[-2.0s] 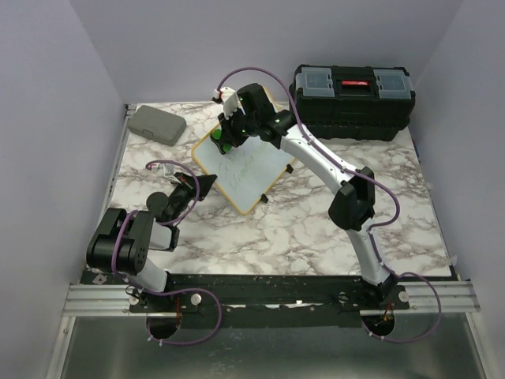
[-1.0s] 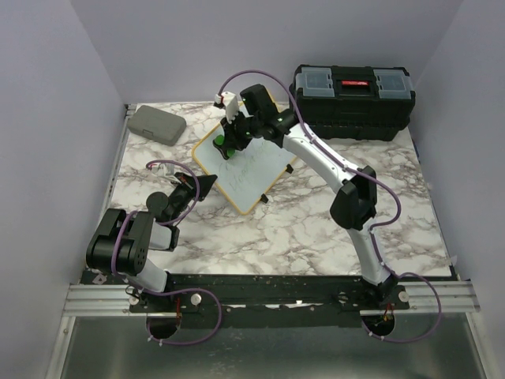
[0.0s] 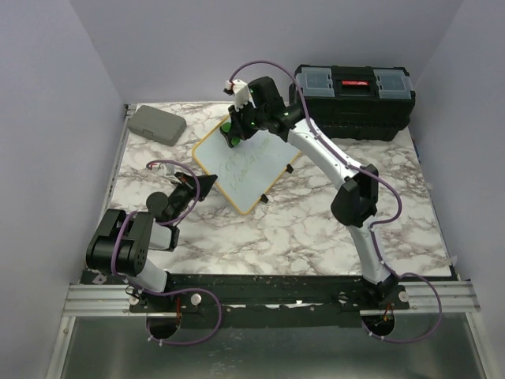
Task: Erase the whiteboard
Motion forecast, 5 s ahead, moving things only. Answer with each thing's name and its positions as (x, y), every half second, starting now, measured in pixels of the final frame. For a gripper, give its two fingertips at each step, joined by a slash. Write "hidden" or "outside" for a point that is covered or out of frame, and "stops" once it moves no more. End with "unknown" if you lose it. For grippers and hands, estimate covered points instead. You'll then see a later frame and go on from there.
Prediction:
green and black eraser: (230, 134) (225, 145) (230, 148) (233, 153) (234, 157) (234, 146) (226, 155) (225, 151) (224, 153) (234, 143) (236, 146)
robot's right gripper: (229, 135)/(229, 134) (226, 145)/(227, 144) (232, 147)/(232, 147) (236, 147)/(236, 146) (233, 159)/(234, 158) (234, 138)/(234, 138) (222, 160)/(222, 159) (227, 147)/(228, 146) (223, 157)/(223, 156) (235, 142)/(235, 142) (235, 148)/(235, 147)

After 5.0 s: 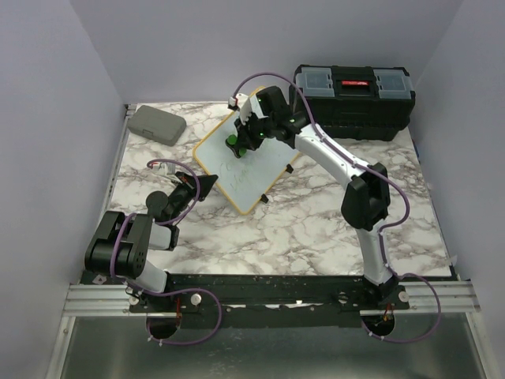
green and black eraser: (236, 145) (237, 158) (238, 134) (245, 145) (240, 131) (243, 139) (243, 135) (245, 137) (243, 130) (246, 130) (249, 130)
robot's right gripper: (235, 146)/(235, 146) (238, 157)/(238, 156) (239, 134)/(240, 133) (245, 146)/(246, 145) (240, 132)/(240, 131) (244, 144)/(244, 144) (242, 131)/(242, 131) (248, 140)/(248, 140) (243, 130)/(244, 129) (250, 142)/(251, 141) (250, 129)/(251, 129)

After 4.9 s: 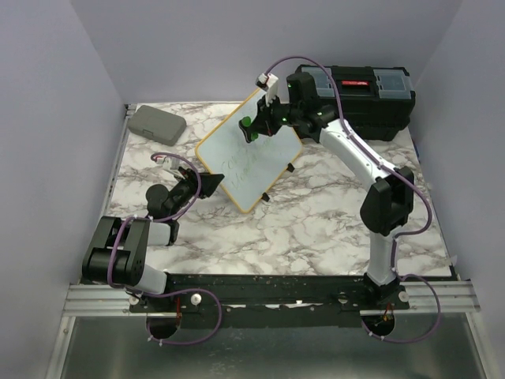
green and black eraser: (248, 129) (253, 132) (260, 126) (259, 127) (257, 128) (254, 129) (253, 128) (253, 127) (252, 130) stops
robot's left gripper: (216, 172)/(222, 173) (206, 165)/(216, 163) (208, 154)/(213, 152) (209, 151)/(210, 151) (206, 152)/(206, 153) stops
robot's right gripper: (249, 128)/(250, 128) (254, 133)/(255, 132) (260, 126)/(260, 126) (259, 126)/(260, 126) (260, 127)/(260, 126) (248, 133)/(249, 133) (249, 132)/(249, 131) (251, 128)/(252, 127) (248, 123)/(248, 123) (250, 133)/(250, 133) (251, 128)/(252, 128)

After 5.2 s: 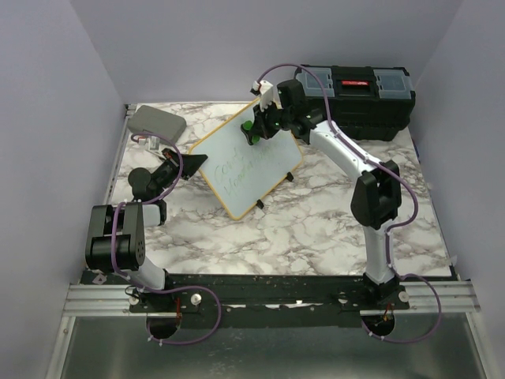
green and black eraser: (250, 132) (250, 134) (254, 138) (254, 130) (251, 122) (253, 127) (255, 130) (255, 130) (256, 130) (255, 128) (257, 123)
robot's right gripper: (250, 132)/(250, 132) (252, 133)/(253, 133) (254, 138)/(255, 137) (255, 132)/(255, 132) (251, 123)/(252, 122) (248, 132)/(248, 132) (258, 129)/(259, 128) (260, 128)/(260, 128) (260, 126)/(261, 126) (256, 128)/(257, 127) (259, 123)/(260, 122)

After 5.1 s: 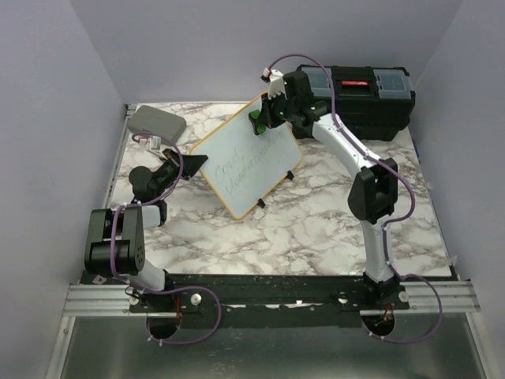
green and black eraser: (257, 122) (253, 122) (250, 124) (252, 125) (263, 124) (264, 126) (264, 124) (264, 114) (263, 116) (263, 113) (263, 109)
robot's right gripper: (258, 121)/(259, 121) (251, 124)/(252, 123) (248, 125)/(248, 124) (256, 120)/(257, 120) (261, 126)/(262, 126) (267, 123)/(268, 123) (263, 127)/(264, 126) (266, 113)/(267, 113) (263, 116)/(264, 116) (265, 109)/(266, 109) (262, 111)/(263, 110)

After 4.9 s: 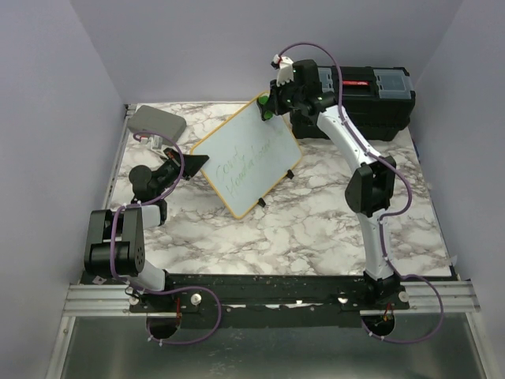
green and black eraser: (265, 107) (257, 116) (256, 116) (252, 119) (246, 125) (250, 124) (254, 122) (264, 120) (266, 125) (268, 120) (257, 116)
robot's right gripper: (264, 108)/(265, 108) (258, 115)/(259, 114) (254, 119)/(255, 119) (256, 117)/(257, 117) (247, 125)/(248, 124) (256, 117)/(256, 116) (256, 121)/(257, 120) (265, 120)/(266, 119) (268, 124)/(269, 123) (270, 120)/(270, 119) (254, 117)/(254, 116)

